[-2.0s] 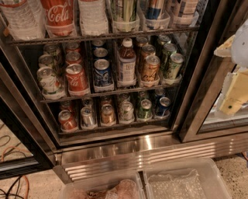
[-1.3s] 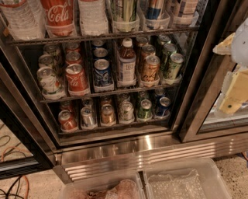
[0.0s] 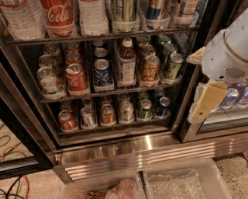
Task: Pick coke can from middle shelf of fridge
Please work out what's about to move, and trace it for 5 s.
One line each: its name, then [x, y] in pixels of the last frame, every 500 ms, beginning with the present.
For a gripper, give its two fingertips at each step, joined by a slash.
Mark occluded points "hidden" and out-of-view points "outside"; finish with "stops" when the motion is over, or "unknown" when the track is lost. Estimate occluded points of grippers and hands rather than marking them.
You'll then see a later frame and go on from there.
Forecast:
robot gripper with yellow fingers: [186, 60]/[191, 122] [174, 64]/[179, 125] [162, 69]/[166, 129] [153, 74]/[155, 132] [152, 80]/[147, 136] [142, 82]/[132, 137] [133, 82]/[119, 135] [131, 82]/[118, 135] [125, 84]/[113, 136] [118, 86]/[107, 138] [111, 88]/[100, 139]

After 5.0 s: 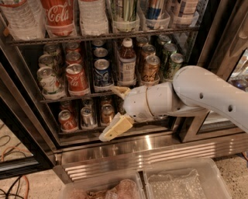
robot gripper with yellow fingers: [111, 88]/[100, 139] [104, 92]/[93, 142] [101, 92]/[88, 141] [99, 91]/[84, 139] [98, 91]/[81, 137] [95, 86]/[74, 131] [95, 86]/[74, 132] [94, 83]/[71, 126] [90, 78]/[65, 119] [87, 73]/[60, 113] [84, 72]/[58, 107]

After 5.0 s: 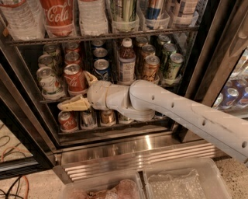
robot gripper with yellow fingers: [84, 72]/[58, 107] [84, 73]/[57, 105] [83, 73]/[56, 107] [83, 73]/[55, 110] [87, 76]/[55, 112] [93, 79]/[57, 111] [95, 80]/[58, 111] [94, 79]/[56, 109] [91, 77]/[53, 108] [88, 76]/[49, 108] [88, 77]/[51, 105]

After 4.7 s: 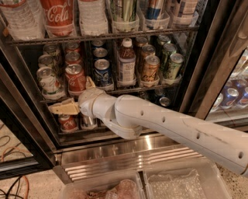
robot gripper with yellow fingers: [88, 77]/[48, 108] [88, 76]/[52, 103] [89, 76]/[56, 100] [89, 75]/[59, 96] [88, 74]/[62, 93] [87, 74]/[64, 89] [85, 74]/[67, 85] stops

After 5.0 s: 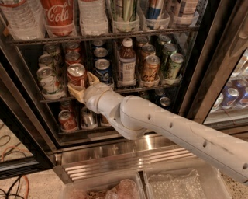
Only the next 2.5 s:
red Coca-Cola can: [77, 77] [76, 74] [74, 71] [77, 75] [81, 78] [83, 80]
robot gripper with yellow fingers: [88, 72]/[69, 84] [86, 69]/[67, 83] [84, 66]/[66, 81] [88, 69]/[70, 85] [91, 72]/[75, 89] [94, 74]/[78, 91]

